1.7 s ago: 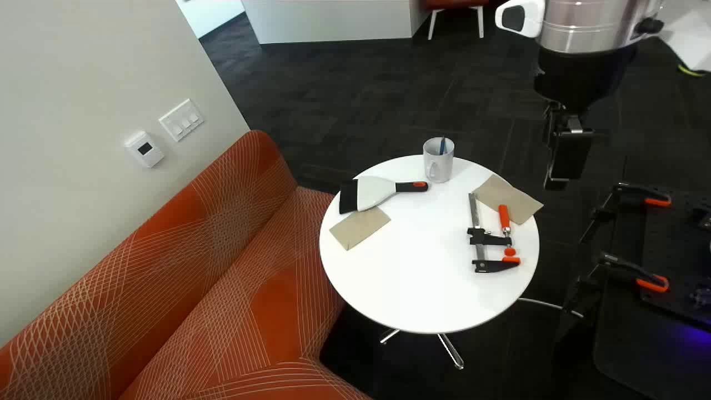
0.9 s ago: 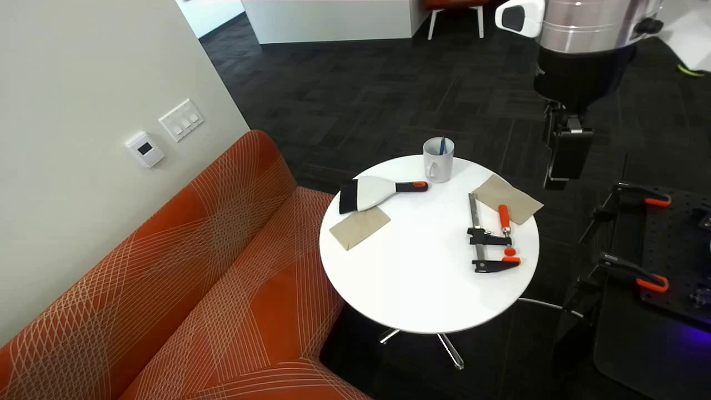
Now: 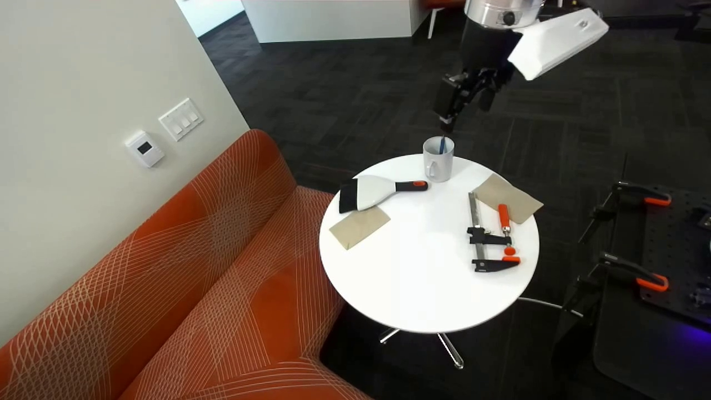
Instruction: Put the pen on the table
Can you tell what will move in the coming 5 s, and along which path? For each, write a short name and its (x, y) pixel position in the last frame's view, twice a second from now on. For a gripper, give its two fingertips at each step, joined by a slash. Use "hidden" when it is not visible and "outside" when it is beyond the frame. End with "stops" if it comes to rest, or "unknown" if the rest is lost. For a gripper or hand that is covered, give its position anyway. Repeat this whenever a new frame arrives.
gripper: (480, 109)/(447, 130) (462, 111)/(423, 122) (464, 114)/(425, 122) (464, 116)/(425, 121) (457, 124)/(421, 122) (452, 136)/(419, 130) (455, 137)/(423, 132) (458, 135)/(426, 130) (454, 133)/(428, 131) (449, 134)/(435, 133) (445, 139)/(435, 139)

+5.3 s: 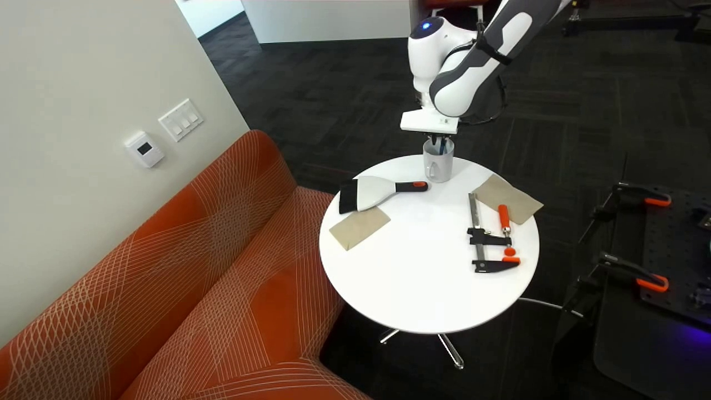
blue pen: (440, 156) (440, 156) (440, 156) (439, 156) (440, 153) (446, 138) (445, 128) (439, 150) (431, 189) (420, 221) (422, 242)
gripper: (445, 143)/(436, 142) (447, 147)/(437, 146) (446, 148)/(437, 147) (442, 146)/(438, 146) (442, 143)/(438, 143) (448, 122)/(444, 122) (450, 106)/(445, 106) (442, 131)/(437, 131) (429, 169)/(424, 170) (415, 203)/(411, 205) (414, 228)/(410, 231)

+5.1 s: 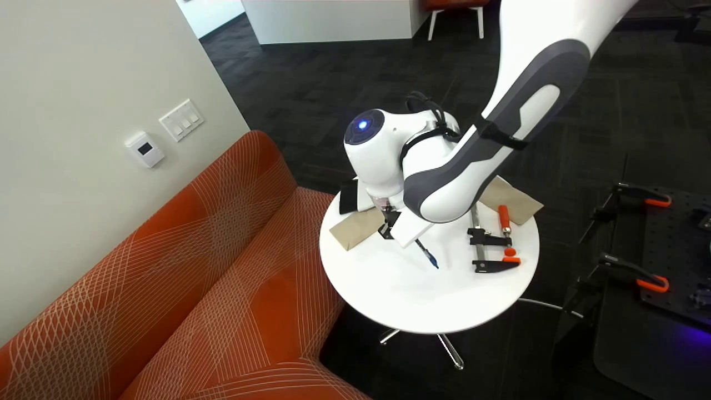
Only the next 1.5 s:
blue pen: (422, 248) (413, 259) (403, 266) (403, 266)
gripper: (414, 233)/(410, 236) (415, 232)/(399, 248) (416, 224)/(390, 248) (415, 224)/(389, 247)

